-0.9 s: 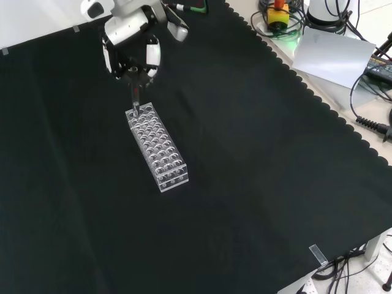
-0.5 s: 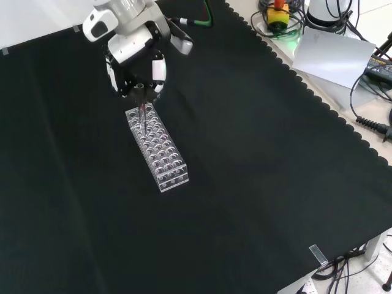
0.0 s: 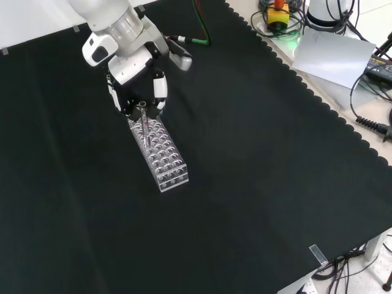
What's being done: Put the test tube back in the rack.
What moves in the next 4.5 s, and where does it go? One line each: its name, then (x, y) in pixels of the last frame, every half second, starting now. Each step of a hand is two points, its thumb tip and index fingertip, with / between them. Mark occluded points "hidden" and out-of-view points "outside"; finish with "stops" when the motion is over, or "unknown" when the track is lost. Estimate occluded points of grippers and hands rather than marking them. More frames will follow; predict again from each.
clear test tube: (145, 127) (146, 136) (149, 142) (152, 147) (153, 151) (154, 156) (157, 160) stops
five-fingered robot hand: (151, 113)/(137, 115) (152, 123)/(137, 125) (154, 130)/(139, 132) (156, 135)/(142, 138) (158, 141)/(143, 144) (158, 146)/(145, 149) (162, 152)/(149, 155) (160, 151)/(143, 153) (154, 143)/(129, 148) (151, 117)/(121, 125)

